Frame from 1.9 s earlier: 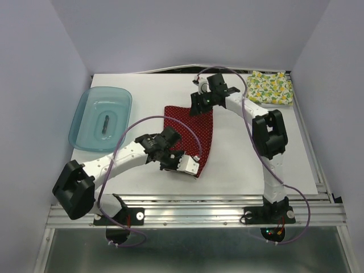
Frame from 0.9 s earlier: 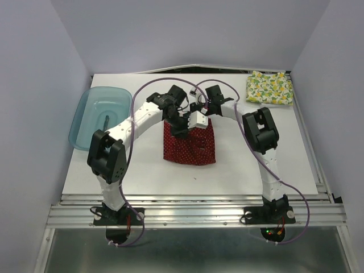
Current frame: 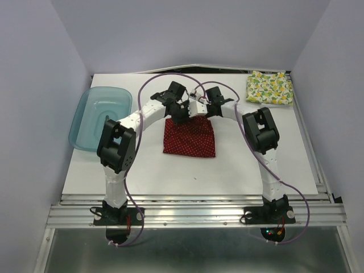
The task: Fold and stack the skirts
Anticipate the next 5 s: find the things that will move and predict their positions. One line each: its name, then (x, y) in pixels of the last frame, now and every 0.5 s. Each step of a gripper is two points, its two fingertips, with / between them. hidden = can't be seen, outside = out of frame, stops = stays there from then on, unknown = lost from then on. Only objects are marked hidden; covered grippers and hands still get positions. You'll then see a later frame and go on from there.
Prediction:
robot's left gripper: (184, 120)/(184, 120) (183, 122)/(183, 123) (183, 125)/(183, 126) (178, 87)/(185, 102) (174, 99)/(181, 108) (175, 114)/(181, 119) (179, 118)/(179, 119) (179, 117)/(179, 117) (179, 117)/(179, 117) (177, 118)/(177, 118) (176, 116)/(176, 116)
robot's right gripper: (186, 129)/(187, 128) (185, 128)/(187, 127) (193, 111)/(197, 110) (204, 102)/(209, 102) (200, 108)/(204, 105) (200, 125)/(202, 121) (201, 123)/(202, 123) (200, 123)/(204, 118) (201, 125)/(203, 122) (202, 122)/(202, 122) (203, 120)/(203, 120)

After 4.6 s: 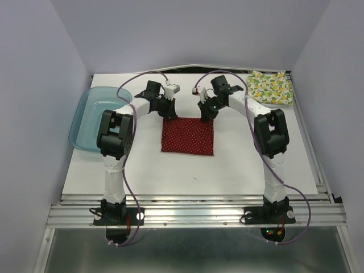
red polka-dot skirt: (188, 136) (189, 133) (190, 131) (190, 131) (190, 131) (190, 131) (190, 130) (189, 130) (188, 128) stops
robot's left gripper: (176, 118)/(176, 118) (174, 115)/(177, 116) (155, 83)/(171, 91) (164, 65)/(174, 72) (184, 95)/(193, 100) (188, 128)/(195, 137) (198, 137)/(200, 151) (200, 140)/(200, 148) (198, 146)/(198, 146) (195, 138)/(195, 138) (198, 137)/(198, 137)
robot's right gripper: (202, 121)/(202, 121) (203, 119)/(203, 119) (198, 100)/(213, 95) (212, 112)/(226, 113) (207, 120)/(217, 123) (210, 122)/(210, 122) (209, 122)/(209, 122) (208, 122)/(208, 122) (201, 117)/(213, 123) (207, 122)/(217, 131) (202, 124)/(207, 135)

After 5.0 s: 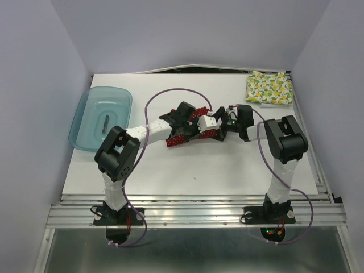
red polka-dot skirt: (189, 126) (189, 126) (189, 127) (199, 115) (213, 101) (238, 91) (247, 80) (259, 78) (262, 80) (264, 82) (268, 84)
robot's left gripper: (198, 137)/(198, 137) (199, 137)/(199, 137) (197, 133)/(199, 140) (177, 107)/(186, 117) (175, 113)/(184, 122) (175, 117)/(184, 126) (176, 117)/(184, 126) (176, 118)/(184, 126) (176, 119)/(184, 128) stops
robot's right gripper: (202, 124)/(207, 135) (200, 127)/(203, 133) (201, 131)/(201, 131) (213, 119)/(213, 119) (229, 97)/(229, 97) (249, 90)/(249, 90) (259, 78)/(259, 78) (270, 76)/(270, 76) (275, 78)/(276, 78) (281, 85)/(282, 85) (283, 86)/(298, 84)

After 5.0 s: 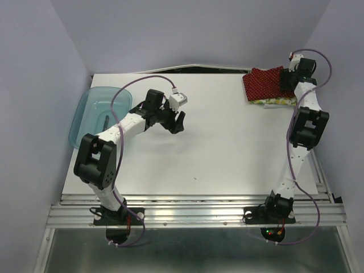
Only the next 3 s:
robot's left gripper: (176, 121)/(184, 129) (176, 121)/(184, 129) (178, 118)/(186, 126) (180, 116)/(187, 124) (180, 115)/(188, 122) (170, 106)/(180, 113) (155, 91)/(169, 100)
robot's right gripper: (283, 86)/(298, 84) (284, 81)/(302, 78) (285, 59)/(292, 60) (274, 72)/(277, 73) (279, 75)/(283, 77) (278, 70)/(292, 75) (274, 82)/(291, 82)

